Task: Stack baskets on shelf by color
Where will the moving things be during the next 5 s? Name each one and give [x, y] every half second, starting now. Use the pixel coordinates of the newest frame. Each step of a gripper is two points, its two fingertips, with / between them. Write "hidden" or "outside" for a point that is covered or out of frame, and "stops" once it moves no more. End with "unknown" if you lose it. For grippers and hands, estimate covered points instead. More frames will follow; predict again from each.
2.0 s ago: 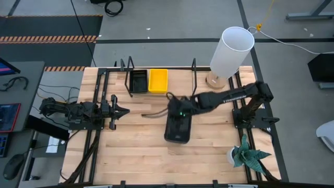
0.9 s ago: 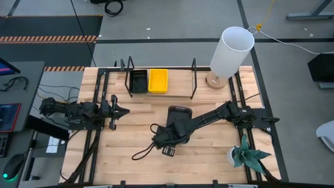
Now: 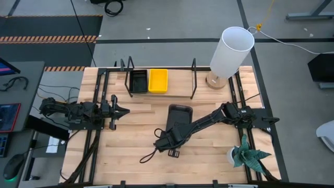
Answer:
stack of gray baskets: [179, 123] [181, 118] [177, 108] [177, 101] [177, 95] [178, 87] [182, 83] [183, 81] stops
robot's right gripper: [176, 142]/[177, 139] [178, 136]/[178, 136] [175, 127]/[175, 127] [174, 117]/[174, 116] [174, 114]/[174, 114] [174, 106]/[174, 105] [180, 99]/[180, 98] [181, 96]/[181, 95] [181, 94]/[182, 90] [179, 93]/[180, 89] [174, 85]/[176, 81]

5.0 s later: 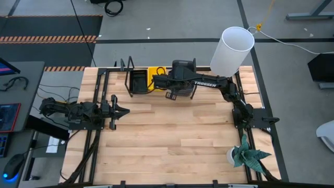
robot's right gripper: [174, 85]/[176, 81] [180, 88]/[181, 84] [178, 84]/[179, 81] [160, 94]/[161, 91] [151, 92]/[153, 88] [154, 91]/[156, 87] [168, 93]/[169, 89] [185, 94]/[187, 91] [198, 100]/[198, 97] [205, 103]/[205, 101] [207, 104]/[207, 103]

